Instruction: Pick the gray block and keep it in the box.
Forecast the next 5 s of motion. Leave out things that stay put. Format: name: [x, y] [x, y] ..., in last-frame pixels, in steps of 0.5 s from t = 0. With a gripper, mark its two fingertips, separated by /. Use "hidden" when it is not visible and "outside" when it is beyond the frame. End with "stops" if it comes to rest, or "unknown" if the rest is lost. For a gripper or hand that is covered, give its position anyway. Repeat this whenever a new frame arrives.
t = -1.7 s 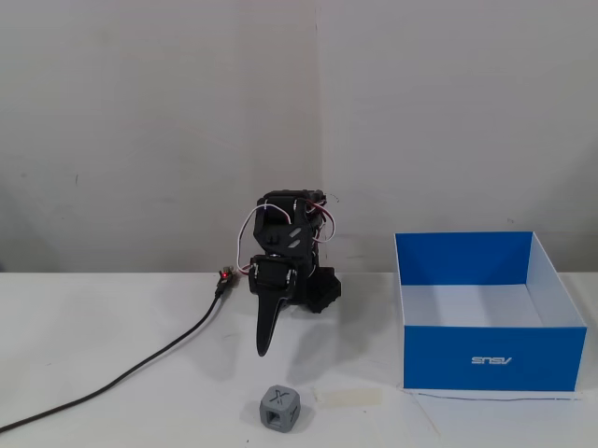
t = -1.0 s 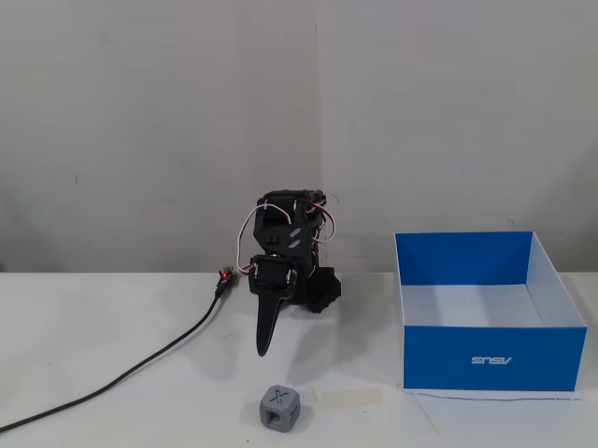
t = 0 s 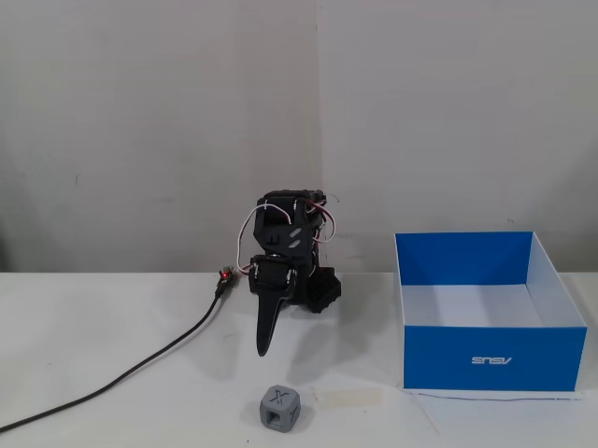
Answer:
gripper: [267, 361]/[267, 361] [267, 361]/[267, 361] [265, 361]/[265, 361] [264, 355]/[264, 355] [269, 338]/[269, 338] [273, 342]/[273, 342] [283, 357]/[280, 359] [288, 371]/[270, 386] [289, 389]/[269, 409] [290, 403]/[270, 425] [290, 414]/[276, 429]

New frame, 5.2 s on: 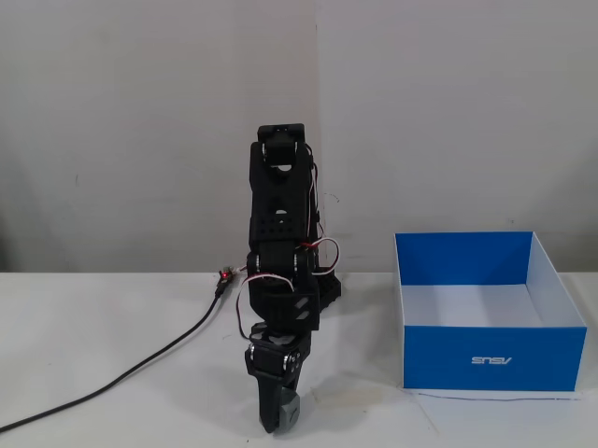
gray block: [280, 409] [306, 379] [354, 333] [437, 262] [479, 247] [521, 302] [523, 310] [514, 302] stops
gripper: [290, 414]/[277, 428] [297, 400]/[286, 412] [357, 348]/[357, 356] [442, 279]/[458, 277] [476, 260]/[496, 254] [479, 268]/[510, 262] [454, 276]/[455, 276] [357, 303]/[357, 303] [251, 336]/[251, 336] [247, 350]/[247, 350] [257, 353]/[257, 353]

